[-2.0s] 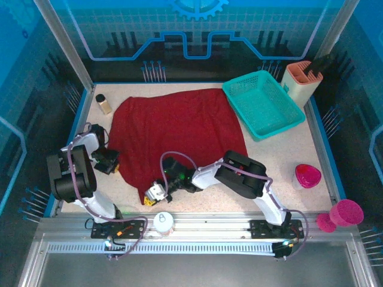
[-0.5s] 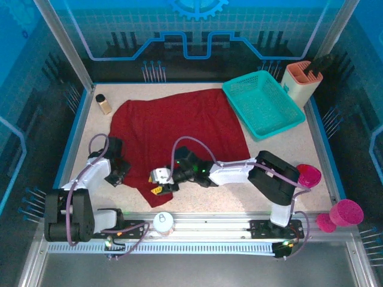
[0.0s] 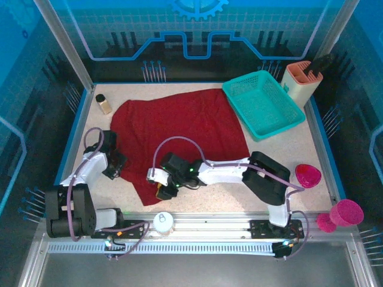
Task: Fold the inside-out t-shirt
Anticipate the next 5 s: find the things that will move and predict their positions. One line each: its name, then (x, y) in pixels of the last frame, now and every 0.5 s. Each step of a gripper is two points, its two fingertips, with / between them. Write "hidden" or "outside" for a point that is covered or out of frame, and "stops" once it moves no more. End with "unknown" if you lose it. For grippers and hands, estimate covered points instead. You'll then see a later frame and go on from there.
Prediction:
robot's left gripper: (118, 169)/(118, 169) (120, 168)/(124, 163) (127, 188)/(131, 184) (130, 178)/(134, 174) (132, 177)/(137, 172) (130, 175)/(135, 169) (127, 175)/(132, 169) (120, 168)/(124, 161) (126, 176)/(132, 169) (134, 207)/(143, 201) (136, 216)/(146, 209)
robot's right gripper: (159, 196)/(160, 189) (168, 199)/(172, 191) (169, 191)/(169, 191) (188, 176)/(193, 170) (172, 184)/(179, 178) (171, 182)/(178, 176) (166, 181)/(166, 181) (137, 200)/(137, 198) (156, 200)/(159, 192) (227, 151)/(238, 154) (246, 158)/(257, 165)

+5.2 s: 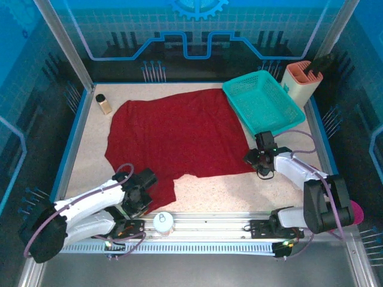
dark red t-shirt: (175, 141) (175, 140) (172, 141) (171, 145) (173, 149) (174, 150) (174, 150) (174, 150) (178, 155) stops
robot's left gripper: (142, 213)/(142, 213) (131, 197)/(131, 197) (121, 192)/(121, 192) (95, 191)/(95, 191) (99, 164)/(99, 163) (105, 155)/(122, 141) (116, 193)/(128, 179) (113, 184)/(113, 184) (106, 183)/(108, 180) (101, 187)/(110, 174) (111, 193)/(113, 189)
robot's right gripper: (248, 160)/(258, 168) (247, 160)/(256, 168) (249, 168)/(249, 168) (250, 178)/(250, 178) (247, 159)/(247, 159) (234, 148)/(246, 152) (231, 173)/(246, 174) (240, 172)/(241, 173) (248, 180)/(250, 181) (205, 178)/(212, 171) (126, 181)/(129, 170)

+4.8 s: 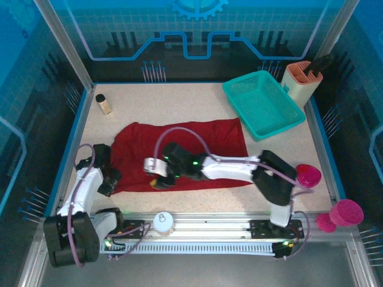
robot's left gripper: (109, 191)/(115, 182) (110, 193)/(111, 190) (109, 193)/(110, 191) (107, 194)/(108, 191) (106, 188)/(110, 178) (133, 169)/(143, 162) (122, 178)/(131, 171) (122, 177)/(131, 170) stops
robot's right gripper: (153, 184)/(154, 173) (127, 187)/(130, 177) (137, 180)/(137, 180) (153, 146)/(153, 146) (172, 151)/(180, 147) (222, 165)/(228, 165) (187, 172)/(195, 168) (195, 167)/(202, 164) (205, 169)/(209, 168) (204, 153)/(210, 152) (223, 159)/(230, 158)

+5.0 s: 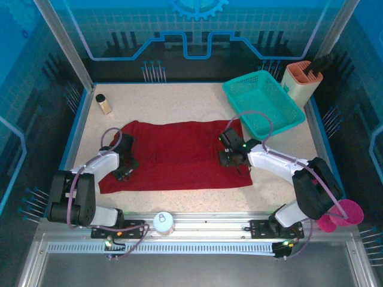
dark red t-shirt: (177, 158) (180, 165) (182, 168) (184, 171) stops
robot's left gripper: (122, 175)/(132, 168) (125, 174)/(135, 165) (131, 173)/(140, 164) (129, 193)/(137, 185) (124, 144)/(141, 133) (139, 124)/(153, 118) (149, 137)/(156, 135) (151, 125)/(153, 125) (140, 135)/(150, 131) (147, 134)/(155, 129) (148, 136)/(148, 136)
robot's right gripper: (223, 160)/(231, 159) (233, 197)/(240, 198) (220, 183)/(226, 183) (228, 200)/(235, 201) (223, 143)/(231, 142) (188, 123)/(196, 123) (165, 137)/(171, 137) (165, 134)/(166, 134) (168, 141)/(173, 139) (158, 135)/(162, 134) (150, 160)/(150, 160)

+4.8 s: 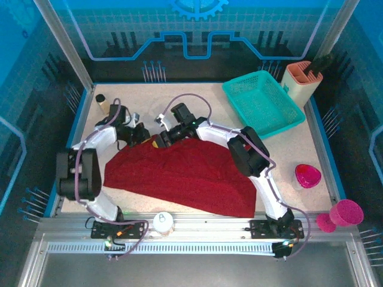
robot's left gripper: (150, 137)/(150, 137) (147, 153)/(149, 151) (145, 155)/(148, 153) (142, 152)/(146, 149) (140, 157)/(143, 154) (140, 152)/(144, 148) (160, 152)/(166, 150) (161, 144)/(161, 143) (155, 125)/(160, 122) (163, 143)/(169, 141) (171, 177)/(179, 173)
robot's right gripper: (154, 146)/(154, 146) (157, 169)/(161, 164) (156, 134)/(161, 130) (156, 151)/(156, 151) (172, 170)/(173, 168) (176, 152)/(181, 147) (176, 149)/(179, 149) (174, 138)/(174, 138) (166, 122)/(166, 122) (182, 146)/(183, 146) (191, 141)/(197, 141)

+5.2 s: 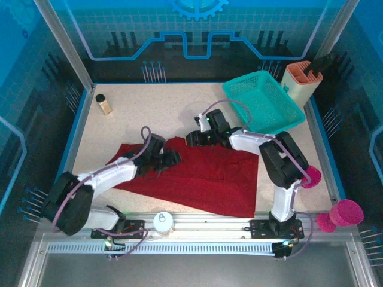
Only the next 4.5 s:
dark red t-shirt: (186, 175) (185, 173) (185, 170) (185, 169) (179, 168) (173, 167) (169, 166) (170, 167) (172, 167) (174, 168)
robot's left gripper: (171, 163)/(178, 159) (169, 150)/(170, 150) (163, 121)/(164, 121) (157, 108)/(164, 106) (161, 143)/(168, 141) (144, 137)/(150, 133) (122, 146)/(128, 140) (141, 115)/(148, 112) (160, 131)/(168, 131) (155, 130)/(160, 131)
robot's right gripper: (186, 141)/(192, 141) (187, 150)/(187, 149) (180, 128)/(180, 128) (186, 120)/(191, 122) (212, 152)/(218, 152) (190, 166)/(197, 164) (209, 181)/(218, 177) (227, 184)/(237, 184) (239, 144)/(253, 147) (236, 141)/(248, 143)

